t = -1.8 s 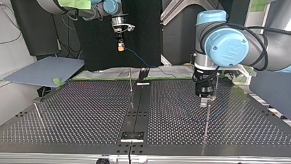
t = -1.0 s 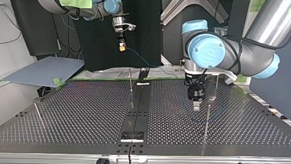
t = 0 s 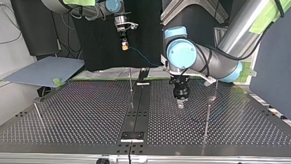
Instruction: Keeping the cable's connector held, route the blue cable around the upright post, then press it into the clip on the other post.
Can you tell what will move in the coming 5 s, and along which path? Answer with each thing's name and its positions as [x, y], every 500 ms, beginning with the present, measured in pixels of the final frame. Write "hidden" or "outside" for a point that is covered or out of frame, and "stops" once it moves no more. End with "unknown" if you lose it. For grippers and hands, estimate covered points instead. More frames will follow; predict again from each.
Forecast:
robot's left gripper: [182, 103] [181, 105] [185, 101] [184, 109] [186, 109] [188, 108] [191, 109] [191, 105] [191, 104] [191, 102] [190, 94]

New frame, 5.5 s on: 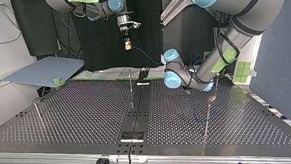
robot's left gripper: [190, 90] [189, 83] [185, 79] [181, 77] [178, 73] [174, 72] [173, 70] [168, 65] [163, 67] [159, 67] [161, 68]
robot's right gripper: [129, 47] [129, 47] [128, 47] [128, 47] [128, 47] [128, 47] [128, 47] [128, 47] [123, 50] stops

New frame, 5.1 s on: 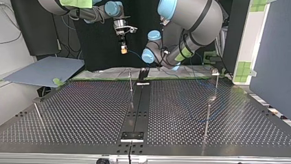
robot's left gripper: [160, 67] [158, 64] [155, 61] [151, 60] [151, 63] [149, 63] [149, 63] [148, 64] [147, 65] stops

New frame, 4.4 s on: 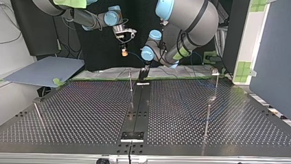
robot's left gripper: [146, 65] [145, 65] [145, 65] [145, 64] [144, 65] [145, 64] [146, 62] [145, 59] [143, 61] [140, 63] [137, 63]
robot's right gripper: [125, 53] [125, 53] [125, 53] [124, 52] [121, 53] [119, 53] [117, 54] [113, 58] [111, 61] [109, 62] [107, 62]

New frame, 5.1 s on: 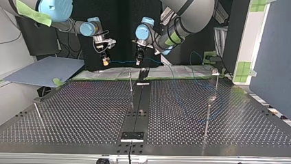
robot's left gripper: [137, 63] [138, 63] [136, 65] [137, 68] [138, 70] [139, 71] [139, 71] [138, 71] [138, 72] [136, 74] [135, 75]
robot's right gripper: [107, 62] [106, 63] [105, 66] [104, 67] [104, 69] [103, 70] [103, 70] [103, 69] [103, 68] [103, 70] [102, 72]

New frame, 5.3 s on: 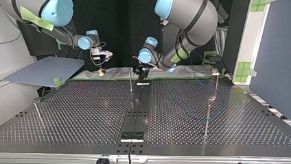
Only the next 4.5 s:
robot's left gripper: [134, 75] [135, 80] [137, 81] [141, 81] [144, 81] [142, 77] [134, 69] [134, 64] [129, 69] [130, 67]
robot's right gripper: [102, 73] [101, 75] [99, 78] stops

